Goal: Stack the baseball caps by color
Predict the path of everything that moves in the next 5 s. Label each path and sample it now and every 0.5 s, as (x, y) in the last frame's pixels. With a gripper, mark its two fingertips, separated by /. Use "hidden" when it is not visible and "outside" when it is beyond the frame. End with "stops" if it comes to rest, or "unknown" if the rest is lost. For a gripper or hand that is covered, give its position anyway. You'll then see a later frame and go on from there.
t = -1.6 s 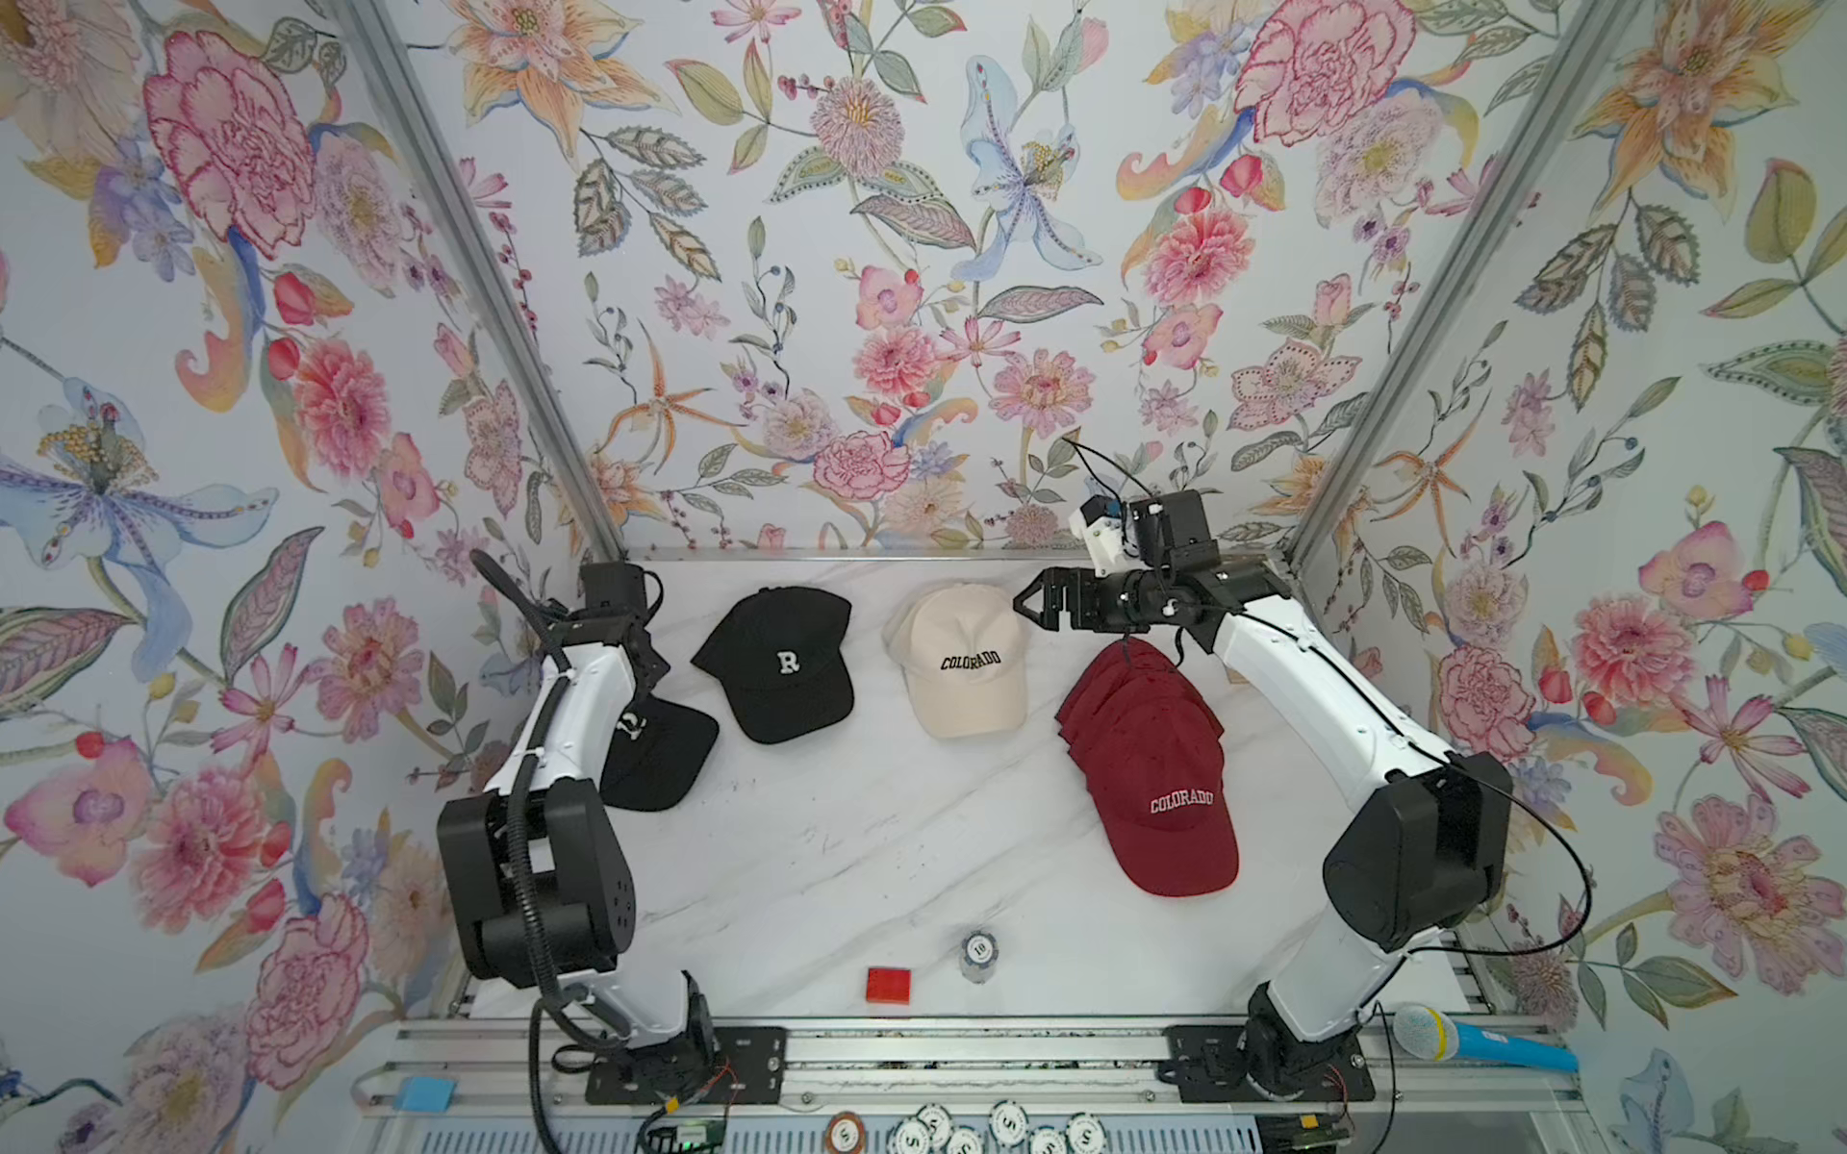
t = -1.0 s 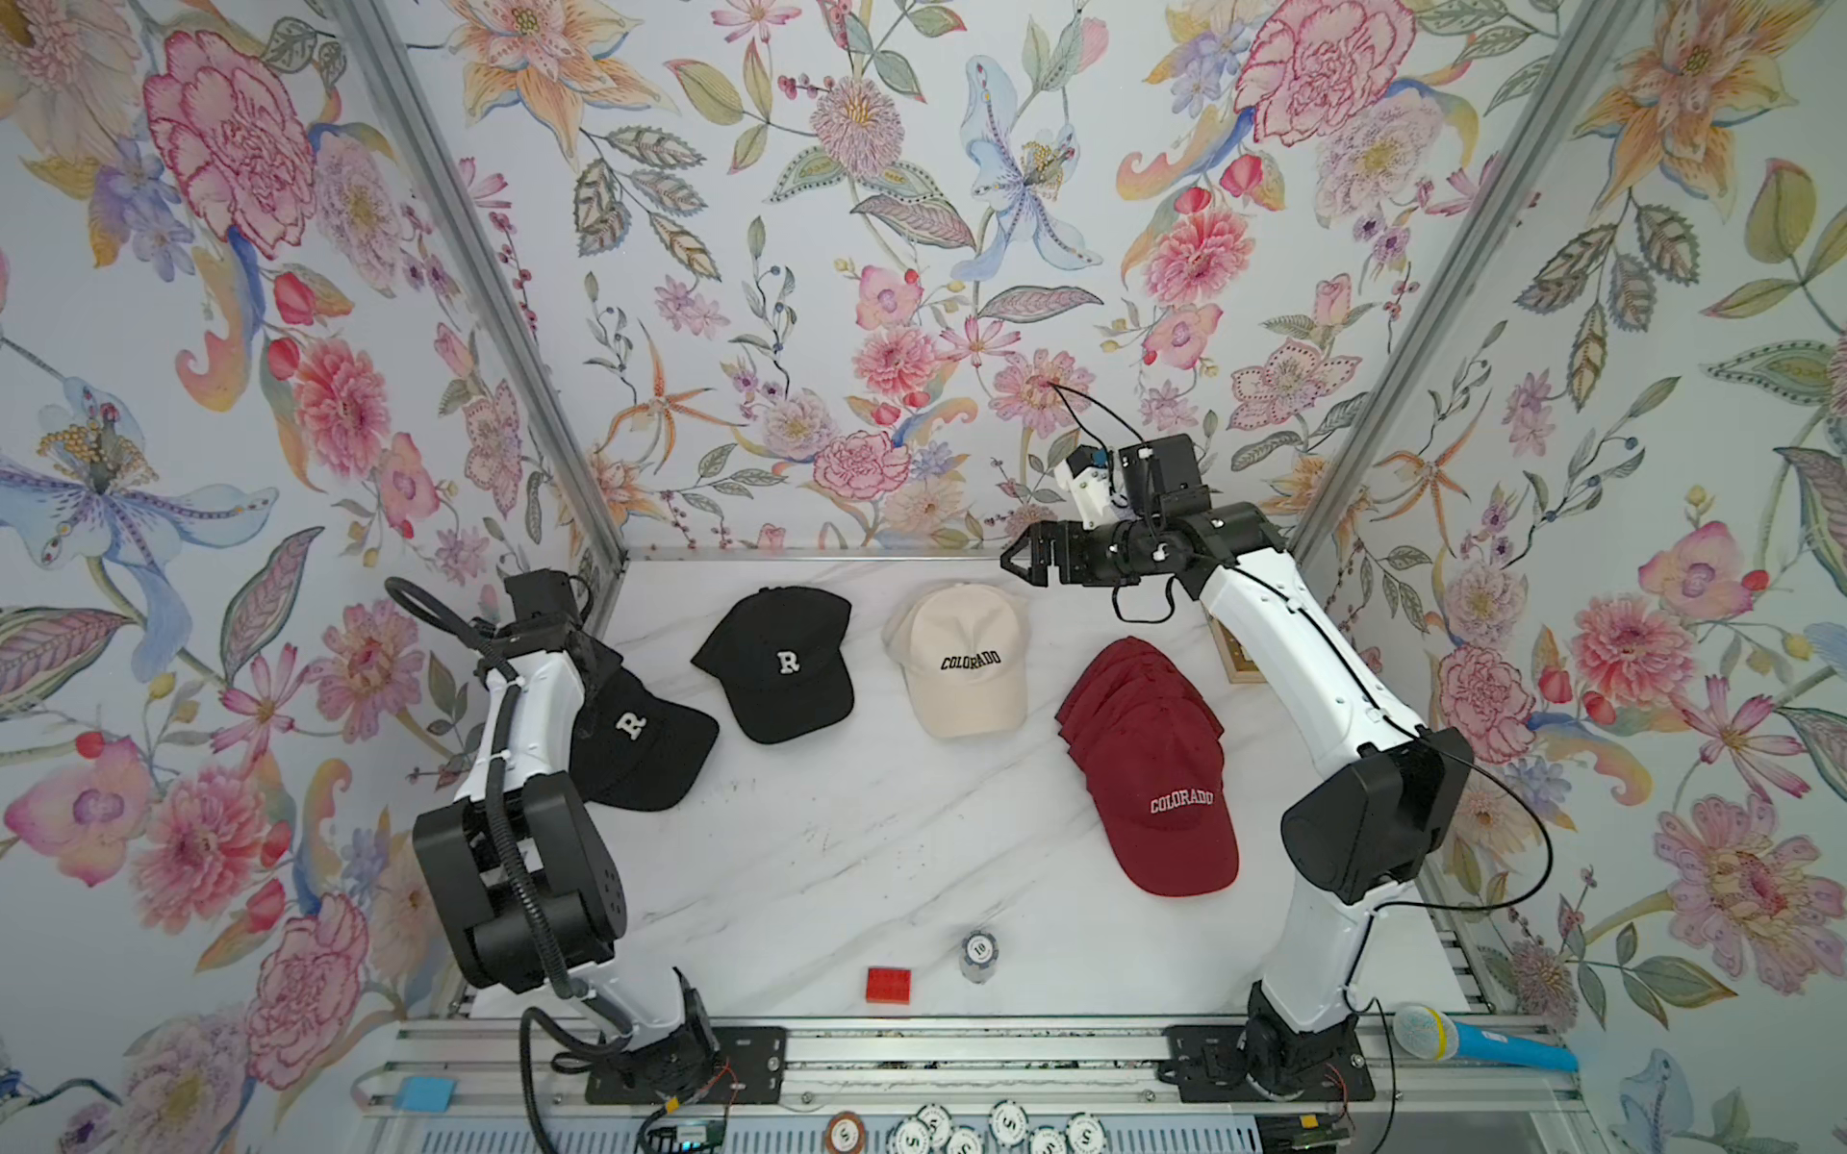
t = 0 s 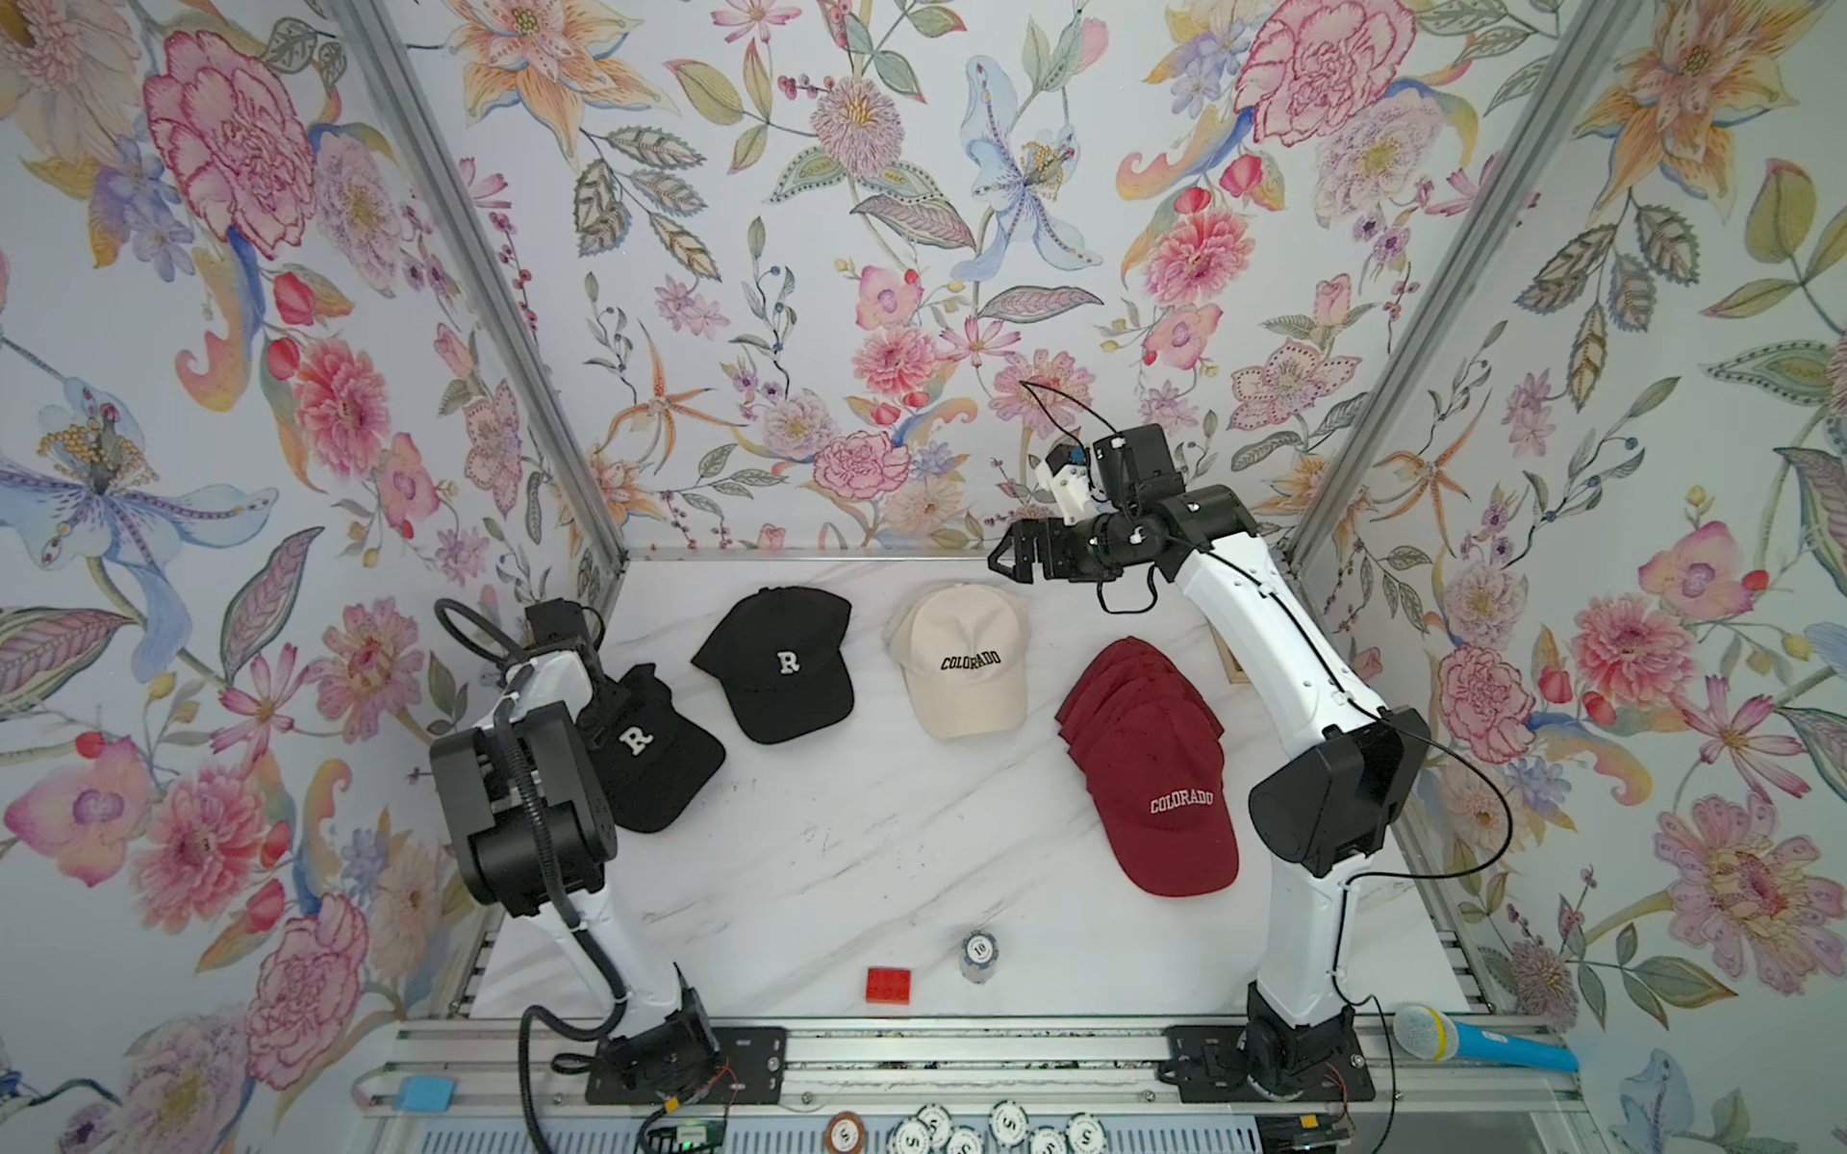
black cap with white R: (646, 747) (650, 744) (655, 739) (672, 727) (701, 681) (742, 685) (771, 678) (795, 661) stops
left gripper: (592, 704)/(615, 692) (606, 695)/(627, 685) (618, 687)/(638, 678) (635, 672)/(655, 664) (670, 629)/(690, 620) (715, 633)/(735, 624) (746, 628)/(766, 619) (769, 614)/(789, 606) (776, 630)/(796, 621) stops
right gripper: (987, 557)/(1004, 565) (992, 587)/(1010, 598) (998, 612)/(1016, 623) (1004, 609)/(1025, 620) (1019, 620)/(1039, 632) (1060, 629)/(1082, 640) (1082, 631)/(1105, 642) (1087, 629)/(1110, 641) (1093, 627)/(1116, 638) (1094, 615)/(1117, 626) (1086, 600)/(1107, 612)

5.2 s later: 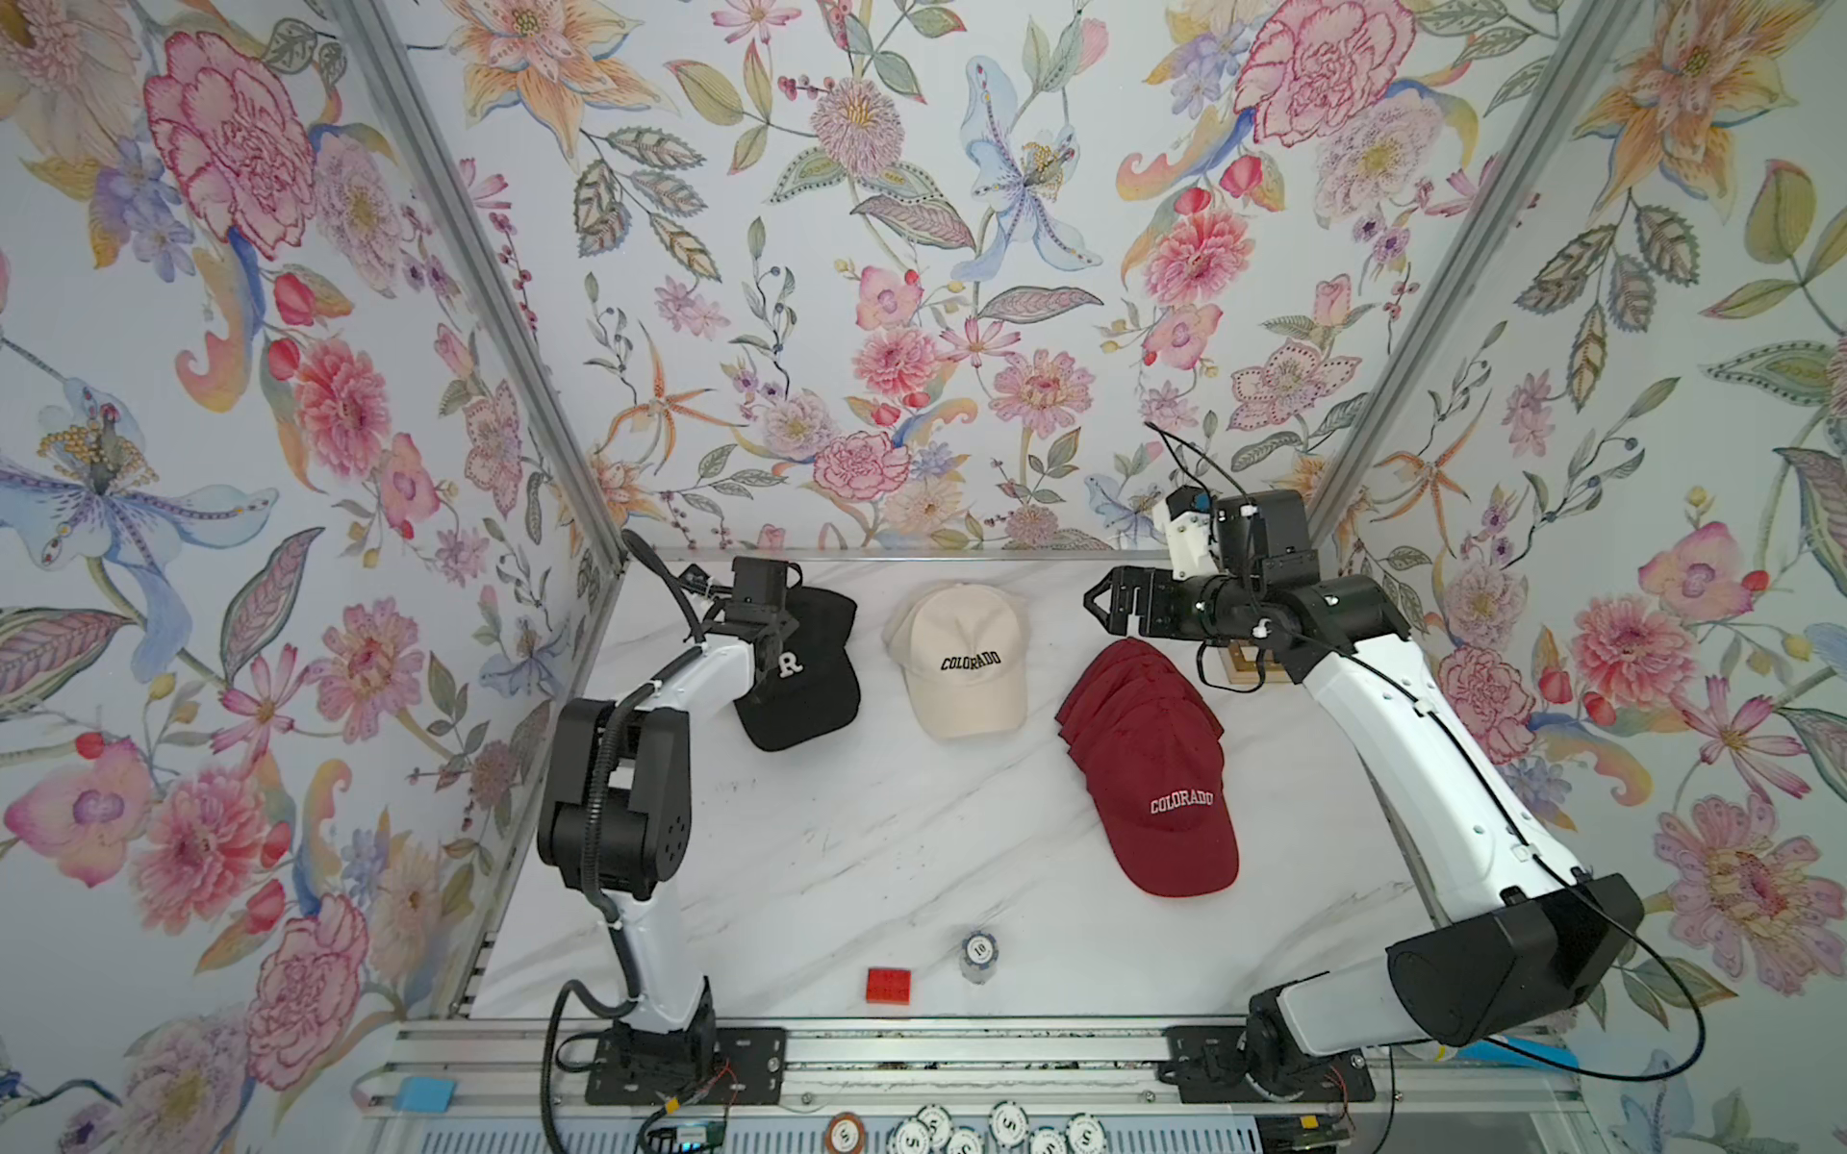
black cap with white R: (794, 669) (803, 667) (814, 664) (827, 665) stops
left gripper: (774, 632)/(794, 623) (783, 630)/(803, 621) (794, 629)/(814, 620) (807, 627)/(827, 619) (811, 624)/(832, 616) (815, 626)/(837, 617) (814, 629)/(842, 619) (803, 614)/(843, 601) (790, 588)/(842, 575) (788, 580)/(849, 568) (653, 659)/(748, 641)
right gripper: (1082, 594)/(1102, 606) (1082, 599)/(1100, 610) (1084, 602)/(1102, 614) (1088, 606)/(1105, 617) (1090, 610)/(1107, 622) (1092, 617)/(1110, 629) (1096, 624)/(1113, 636) (1100, 627)/(1117, 639) (1104, 636)/(1123, 647) (1117, 652)/(1137, 664) (1137, 687)/(1151, 702)

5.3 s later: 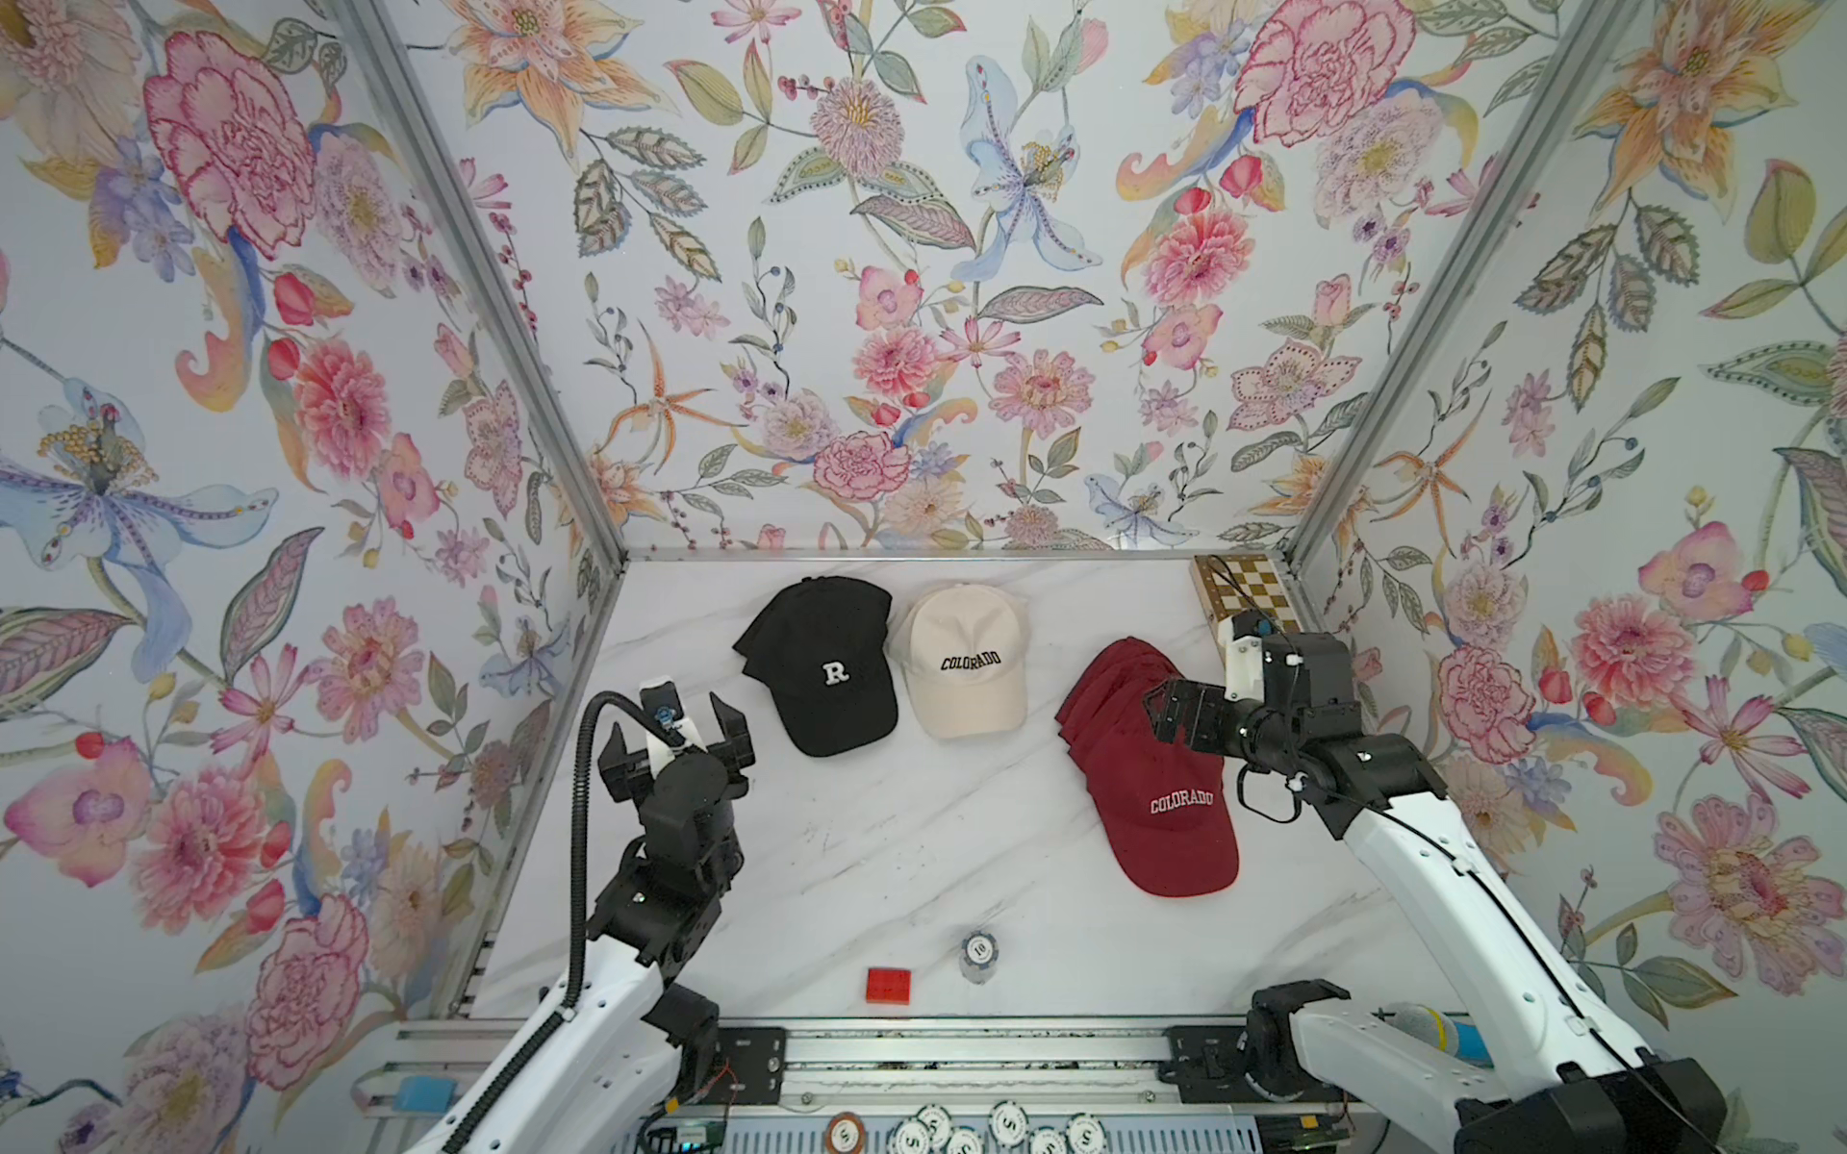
stack of red Colorado caps: (1149, 765) (1147, 761) (1139, 748) (1132, 735) (1131, 733) (1131, 733) (1134, 721) (1136, 705) (1131, 677) (1120, 646) (1114, 638)
left gripper: (615, 724)/(716, 695) (643, 701)/(740, 683) (682, 669)/(776, 659) (722, 636)/(812, 635) (726, 633)/(816, 633) (725, 635)/(814, 635) (734, 635)/(821, 637) (738, 623)/(827, 633) (726, 606)/(814, 617) (713, 596)/(803, 608) (697, 613)/(789, 621)
right gripper: (1146, 701)/(1157, 718) (1142, 752)/(1153, 770) (1130, 736)/(1137, 756) (1118, 720)/(1122, 743) (1104, 703)/(1108, 727) (1087, 683)/(1093, 709) (1083, 676)/(1089, 704) (1091, 659)/(1093, 688) (1094, 630)/(1091, 659) (1089, 595)/(1082, 624) (1100, 600)/(1091, 631)

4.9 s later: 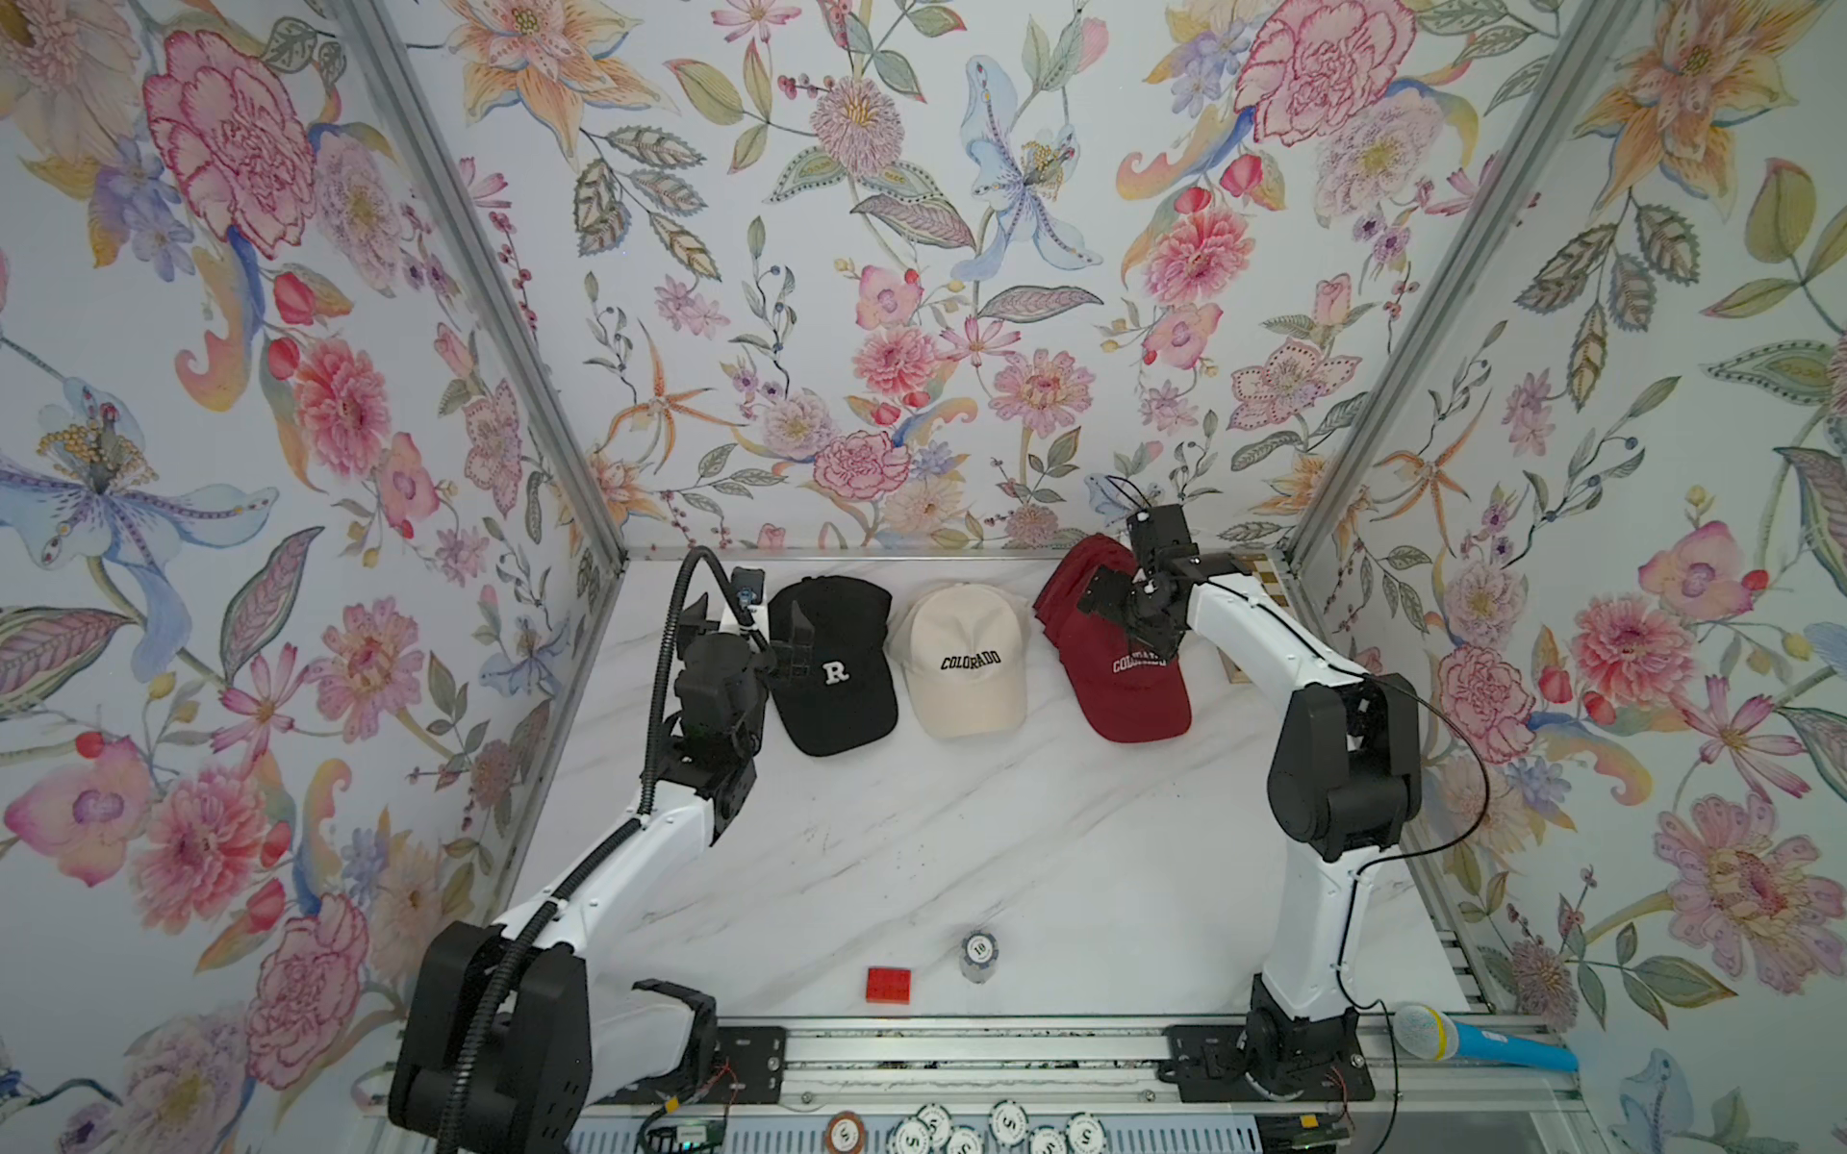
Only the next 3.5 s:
left gripper: (704, 594)/(797, 606) (679, 665)/(769, 661) (654, 736)/(741, 716) (655, 733)/(739, 725) (653, 707)/(740, 702) stops
right gripper: (1091, 580)/(1082, 609) (1124, 657)/(1116, 691) (1156, 735)/(1150, 774) (1173, 741)/(1164, 777) (1176, 728)/(1169, 774) (1175, 724)/(1172, 776) (1175, 716)/(1170, 765) (1175, 710)/(1169, 756)

